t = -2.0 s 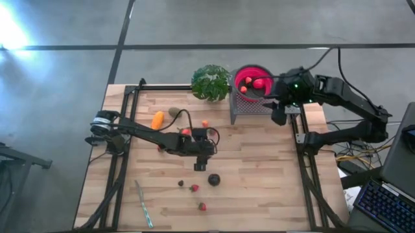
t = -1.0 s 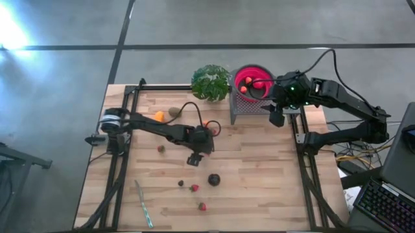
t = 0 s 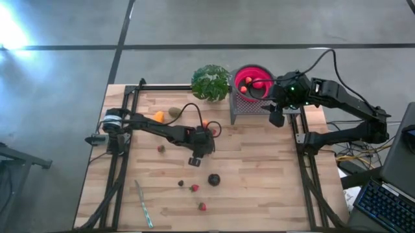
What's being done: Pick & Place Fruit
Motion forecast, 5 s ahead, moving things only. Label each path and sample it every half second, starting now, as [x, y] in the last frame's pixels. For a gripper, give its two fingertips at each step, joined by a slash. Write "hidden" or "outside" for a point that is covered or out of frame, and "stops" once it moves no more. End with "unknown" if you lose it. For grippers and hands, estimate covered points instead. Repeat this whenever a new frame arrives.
red strawberry: hidden hidden [222, 133] [227, 128] [231, 127] [234, 123] [234, 122] [242, 109] [250, 96] [254, 82] hidden
robot's left gripper: [206, 146]/[205, 151] [211, 137]/[211, 142] [223, 128]/[225, 133] [226, 124]/[229, 129] [231, 122]/[234, 127] [233, 118]/[236, 123] [233, 118]/[236, 123] [233, 118]/[237, 124] [226, 112]/[234, 124] [227, 123]/[234, 135] [227, 130]/[233, 143]
robot's right gripper: [261, 107]/[262, 101] [256, 117]/[256, 112] [248, 130]/[247, 123] [240, 133]/[240, 127] [239, 131]/[239, 124] [239, 128]/[239, 122] [239, 125]/[239, 124] [239, 124]/[239, 124] [251, 108]/[251, 108] [259, 84]/[259, 84] [255, 85]/[255, 85]

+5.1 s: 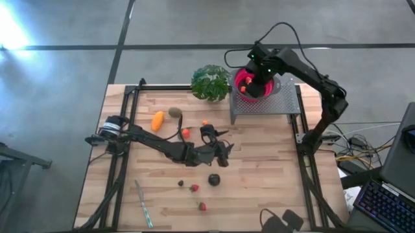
robot's left gripper: [228, 131]/[233, 143] [228, 131]/[233, 143] [229, 132]/[234, 144] [228, 139]/[231, 153] [212, 157]/[212, 171] [190, 171]/[192, 185] [182, 177]/[185, 190] [177, 175]/[181, 187] [180, 177]/[183, 189] [180, 178]/[183, 187] [180, 179]/[181, 184]
robot's right gripper: [254, 85]/[254, 85] [255, 85]/[255, 85] [254, 85]/[256, 82] [254, 75]/[257, 69] [259, 89]/[262, 82] [258, 96]/[260, 88] stops

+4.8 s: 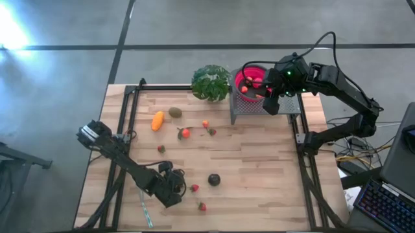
blackberry: hidden hidden [200, 176] [206, 170] [215, 161] [226, 156] [232, 153] [233, 153] [233, 153] hidden hidden
robot's left gripper: [180, 180]/[182, 185] [182, 174]/[184, 179] [196, 174]/[197, 179] [209, 169]/[209, 174] [219, 156]/[218, 160] [229, 153]/[228, 158] [237, 151]/[235, 156] [237, 150]/[235, 155] [237, 148]/[235, 158] [229, 133]/[232, 147] [227, 133]/[230, 146]
robot's right gripper: [257, 93]/[258, 89] [256, 95]/[257, 92] [244, 130]/[244, 125] [241, 156]/[240, 149] [234, 167]/[231, 156] [232, 164]/[230, 153] [231, 158]/[230, 148] [231, 155]/[230, 151] [231, 155]/[231, 151] [247, 113]/[248, 108] [257, 73]/[259, 70]

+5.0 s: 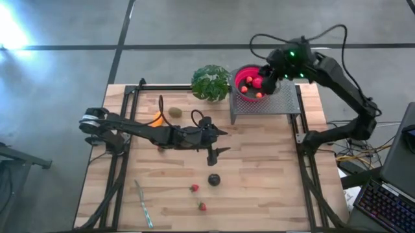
robot's left gripper: [227, 133]/[230, 146] [227, 133]/[229, 147] [226, 134]/[229, 147] [226, 134]/[229, 147] [225, 134]/[228, 148] [223, 135]/[226, 148] [205, 134]/[208, 147] [173, 134]/[179, 145] [160, 137]/[167, 146] [157, 142]/[164, 151] [160, 145]/[166, 154]
robot's right gripper: [257, 73]/[259, 70] [254, 81]/[256, 79] [253, 83]/[254, 80] [253, 84]/[255, 82] [252, 86]/[256, 81] [252, 77]/[255, 72] [256, 85]/[257, 81] [262, 102]/[263, 96] stops

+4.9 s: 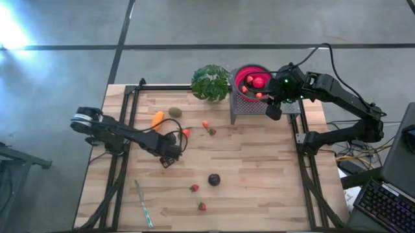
strawberry with large green cap: hidden hidden hidden hidden [207, 141] [221, 140] [233, 137] [235, 134] [235, 134] [244, 109] hidden
robot's left gripper: [159, 145]/[166, 154] [160, 147]/[164, 154] [160, 149]/[163, 154] [181, 146]/[184, 151] [203, 139]/[205, 146] [224, 136]/[225, 143] [237, 133]/[238, 140] [236, 130]/[238, 137] [236, 129]/[238, 137] [227, 128]/[231, 141] [223, 130]/[228, 143]
robot's right gripper: [261, 101]/[262, 95] [261, 101]/[263, 95] [261, 100]/[262, 95] [250, 117]/[250, 111] [237, 133]/[235, 128] [231, 138]/[229, 131] [231, 137]/[229, 132] [232, 135]/[231, 133] [232, 134]/[232, 134] [238, 119]/[238, 119] [250, 82]/[250, 82]

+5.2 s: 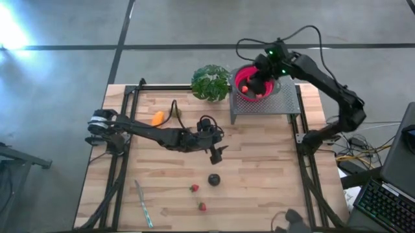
small strawberry: [194, 188] [194, 188] [194, 188] [194, 188] [194, 188] [194, 188] [194, 188] hidden hidden hidden [197, 179]
robot's left gripper: [223, 132]/[228, 144] [222, 132]/[227, 145] [222, 133]/[226, 145] [210, 131]/[214, 144] [198, 148]/[199, 162] [194, 176]/[194, 190] [195, 180]/[195, 194] [195, 182]/[196, 195] [195, 180]/[196, 193] [195, 182]/[196, 191] [195, 180]/[196, 187]
robot's right gripper: [249, 78]/[249, 78] [249, 78]/[249, 78] [250, 80]/[250, 79] [251, 80]/[254, 76] [257, 91]/[258, 85] [261, 92]/[262, 86] stops

